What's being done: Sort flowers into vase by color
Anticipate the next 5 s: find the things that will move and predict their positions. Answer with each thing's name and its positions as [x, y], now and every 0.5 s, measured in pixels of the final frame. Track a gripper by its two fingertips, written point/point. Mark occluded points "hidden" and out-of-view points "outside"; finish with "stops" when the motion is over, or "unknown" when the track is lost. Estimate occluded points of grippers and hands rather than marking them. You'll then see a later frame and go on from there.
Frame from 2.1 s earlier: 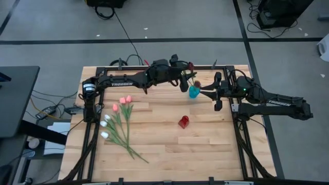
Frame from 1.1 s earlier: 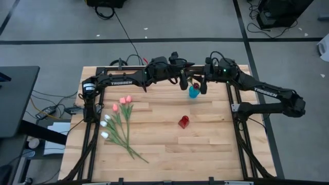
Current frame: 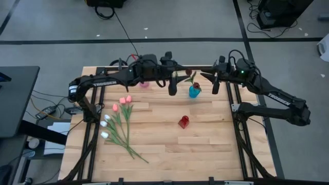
dark red tulip: [180, 83] [169, 96] [168, 98] [167, 98] [165, 99] [163, 99] [162, 96] [168, 91] [173, 88] [178, 89] [179, 90]
robot's left gripper: [188, 68]/[190, 75] [181, 75]/[182, 82] [167, 90]/[169, 96] [167, 91]/[168, 96] [164, 95]/[164, 99] [160, 100]/[160, 100] [160, 95]/[160, 95] [163, 93]/[163, 93] [172, 90]/[172, 90] [175, 93]/[175, 94] [176, 89]/[177, 91]
robot's right gripper: [200, 74]/[201, 71] [200, 79]/[200, 77] [201, 89]/[200, 86] [197, 96]/[197, 93] [196, 96]/[196, 93] [196, 96]/[196, 93] [196, 96]/[195, 92] [190, 96]/[190, 93] [182, 91]/[183, 88] [178, 84]/[179, 83] [178, 83]/[179, 83]

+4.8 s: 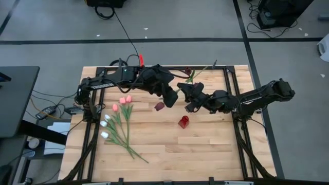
dark red tulip: [179, 89] [180, 92] [199, 91] [209, 88] [204, 79] [200, 76] [199, 75] [198, 77] [197, 78] [195, 80] [194, 81]
robot's left gripper: [176, 92]/[176, 92] [172, 80]/[175, 87] [169, 79]/[173, 86] [174, 90]/[177, 96] [165, 93]/[168, 100] [160, 97]/[163, 103] [160, 97]/[163, 103] [152, 99]/[155, 104] [147, 102]/[150, 106] [144, 100]/[148, 105] [139, 100]/[143, 104]
robot's right gripper: [178, 85]/[178, 84] [179, 88]/[179, 88] [192, 96]/[192, 96] [208, 81]/[208, 81] [197, 77]/[197, 77] [197, 77]/[197, 77] [192, 76]/[192, 76] [192, 79]/[192, 75] [196, 82]/[197, 77] [205, 75]/[206, 69] [203, 89]/[200, 82]

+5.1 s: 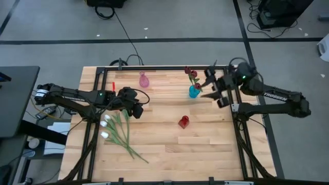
dark red tulip: [194, 81] [194, 81] [194, 81] [194, 81] [194, 80] [191, 77] [186, 75] stops
dark red tulip: [190, 78] [190, 78] [190, 78] [190, 78] [190, 78] [186, 76] [181, 75] stops
dark red tulip: [197, 88] [197, 88] [197, 88] [197, 88] [197, 87] [196, 81] [193, 77] [190, 77] stops
blue glass vase: [194, 91] [194, 91] [194, 91] [194, 91] [193, 91] [189, 86] [183, 83] stops
robot's left gripper: [139, 100]/[143, 104] [141, 99]/[144, 104] [142, 99]/[145, 103] [142, 97]/[146, 102] [142, 97]/[146, 101] [142, 97]/[146, 101] [142, 97]/[146, 101] [142, 109]/[145, 113] [127, 116]/[132, 118] [129, 104]/[133, 106] [127, 103]/[131, 105]
robot's right gripper: [201, 96]/[197, 88] [192, 105]/[192, 98] [192, 106]/[193, 101] [195, 100]/[197, 96] [194, 100]/[196, 97] [191, 95]/[193, 92] [185, 90]/[187, 87] [185, 101]/[186, 97] [187, 104]/[187, 99] [186, 105]/[185, 100] [185, 108]/[184, 103]

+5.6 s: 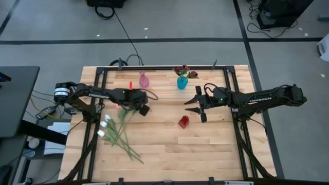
pink tulip: [123, 124] [131, 120] stops
pink tulip: [132, 113] [142, 88] [141, 59] [139, 52] [138, 58] [137, 65] [137, 69] stops
robot's left gripper: [140, 105]/[140, 105] [149, 79]/[150, 80] [143, 52]/[143, 52] [139, 42]/[139, 42] [141, 50]/[142, 50] [137, 65]/[140, 69] [131, 87]/[135, 92] [130, 112]/[135, 114] [131, 107]/[135, 108] [136, 105]/[138, 107] [130, 108]/[132, 109]

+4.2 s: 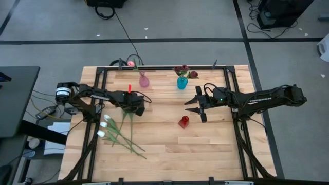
pink tulip: [131, 120] [131, 120] [131, 120] [131, 120] [134, 117] [147, 102] [152, 82] [154, 61] [152, 54] stops
white tulip: [119, 132] [119, 132] [119, 132] [119, 132] [121, 130] [132, 122] [134, 118] stops
white tulip: [120, 135] [120, 135] [120, 135] [120, 135] [122, 133] [133, 124] [136, 120] stops
white tulip: [119, 143] [119, 143] [119, 143] [119, 143] [122, 141] [134, 126] [137, 122] stops
robot's left gripper: [131, 106]/[134, 108] [131, 106]/[133, 107] [130, 108]/[132, 109] [130, 107]/[133, 108] [131, 107]/[134, 108] [153, 94]/[154, 95] [159, 71]/[159, 72] [159, 53]/[159, 53] [157, 45]/[158, 45] [156, 43]/[156, 43] [156, 45]/[156, 46]

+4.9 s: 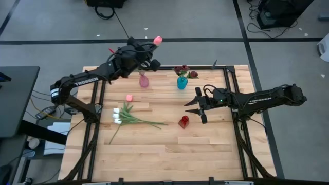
pink tulip: [151, 52] [151, 52] [152, 53] [152, 61] [151, 66] [150, 68] [148, 70] [148, 73] [147, 74] stops
pink tulip: [137, 69] [137, 69] [137, 69] [137, 69] hidden hidden hidden hidden hidden hidden [141, 81]
robot's left gripper: [155, 45]/[155, 45] [157, 42]/[158, 42] [156, 44]/[157, 45] [157, 53]/[157, 53] [155, 60]/[155, 60] [154, 61]/[155, 62] [148, 62]/[152, 65] [149, 67]/[152, 70] [147, 67]/[152, 72] [147, 72]/[152, 78] [146, 72]/[151, 78]

